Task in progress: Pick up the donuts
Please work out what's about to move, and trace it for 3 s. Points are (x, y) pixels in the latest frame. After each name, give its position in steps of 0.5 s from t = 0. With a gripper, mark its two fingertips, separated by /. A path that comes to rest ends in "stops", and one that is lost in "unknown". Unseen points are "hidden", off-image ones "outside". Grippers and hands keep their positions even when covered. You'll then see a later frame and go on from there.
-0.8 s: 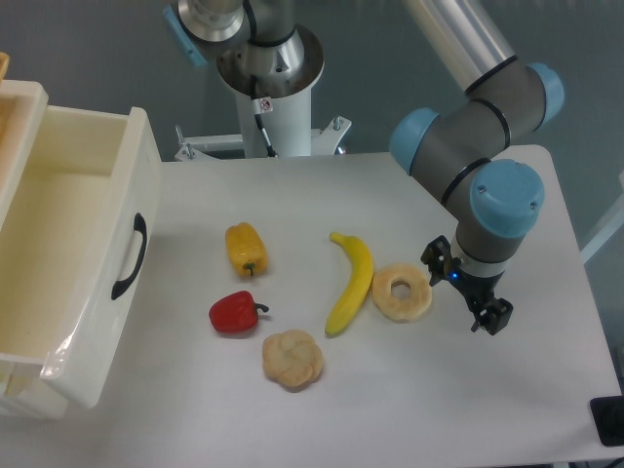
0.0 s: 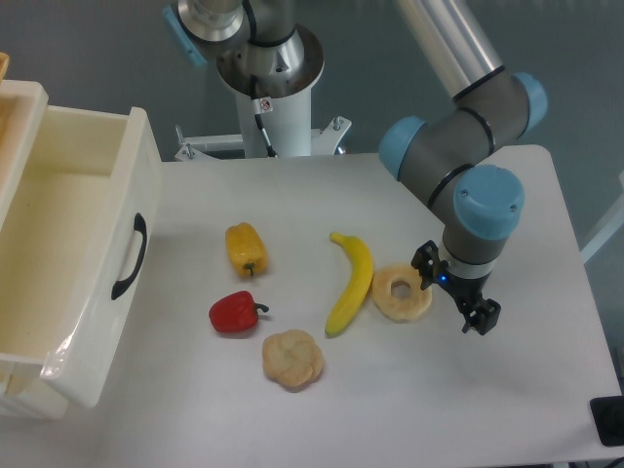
tan ring donut: (402, 292) (402, 292) (402, 292) (403, 296) (411, 307) (432, 319) (453, 321)
gripper: (466, 327)/(427, 287) (457, 324)/(419, 287) (449, 320)/(412, 285) (443, 319)/(409, 286) (432, 310)/(427, 306) (454, 320)/(454, 320) (480, 325)/(480, 325)

